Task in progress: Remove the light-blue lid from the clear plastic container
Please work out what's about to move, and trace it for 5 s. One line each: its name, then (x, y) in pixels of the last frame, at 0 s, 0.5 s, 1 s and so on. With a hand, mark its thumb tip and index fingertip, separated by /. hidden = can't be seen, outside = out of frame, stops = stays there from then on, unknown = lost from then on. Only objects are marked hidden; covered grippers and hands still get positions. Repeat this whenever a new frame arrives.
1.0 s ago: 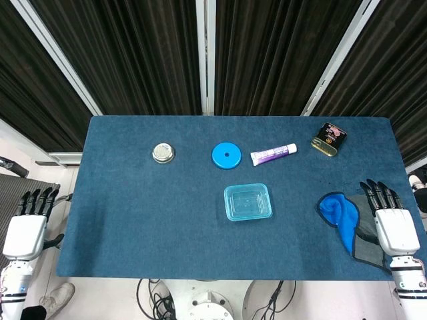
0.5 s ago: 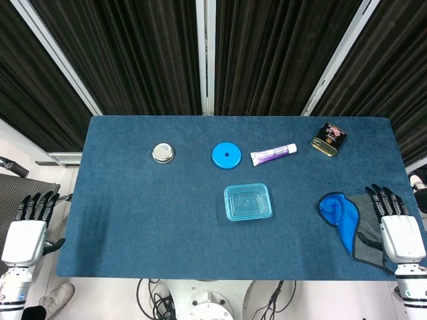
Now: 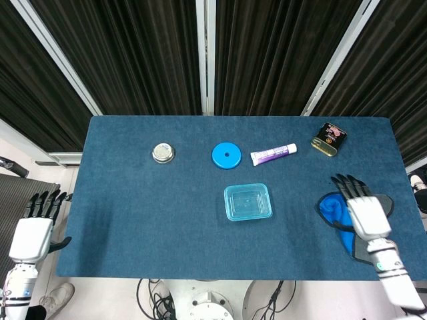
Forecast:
light-blue lid: (248, 202) (248, 202) (208, 203) (204, 205) (204, 205) (204, 205) (207, 204) (207, 204) (207, 203) stops
clear plastic container: (248, 203) (248, 203) (208, 203) (204, 205) (204, 205) (204, 205) (207, 204) stops
left robot hand: (71, 237)/(66, 192) (76, 235)/(73, 189) (89, 230)/(89, 185) (141, 222)/(155, 179) (169, 222)/(188, 183) (190, 227)/(210, 187) (193, 222)/(211, 183) (197, 221)/(209, 184) (197, 221)/(208, 183) stops
right robot hand: (333, 222)/(332, 177) (276, 201)/(266, 163) (233, 204)/(211, 166) (250, 203)/(236, 164) (273, 208)/(260, 167) (278, 213)/(266, 172) (256, 218)/(241, 179) (223, 224)/(207, 188) (221, 224)/(202, 189) (219, 222)/(200, 185) (218, 220)/(200, 182)

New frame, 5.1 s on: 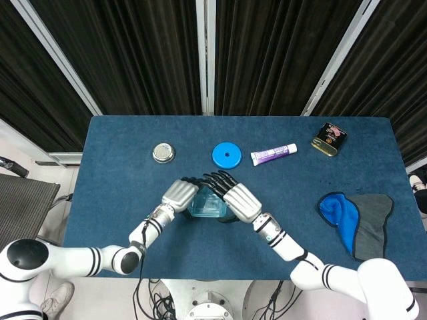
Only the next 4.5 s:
light-blue lid: (207, 200) (208, 199) (210, 201) (211, 202) (211, 200) (212, 196) (217, 190) (241, 184) (259, 189) (262, 191)
left robot hand: (194, 219)/(206, 181) (195, 218)/(207, 180) (197, 219)/(211, 181) (196, 221)/(213, 183) (196, 222)/(215, 182) (193, 218)/(210, 176) (187, 212)/(201, 170) (175, 208)/(186, 165) (157, 204)/(162, 160) (117, 195)/(109, 149)
right robot hand: (218, 219)/(200, 181) (218, 217)/(202, 178) (217, 217)/(208, 191) (218, 217)/(217, 206) (222, 215)/(225, 210) (227, 212)/(229, 207) (235, 207)/(239, 201) (256, 201)/(259, 197) (275, 207)/(273, 195) (293, 207)/(286, 166)

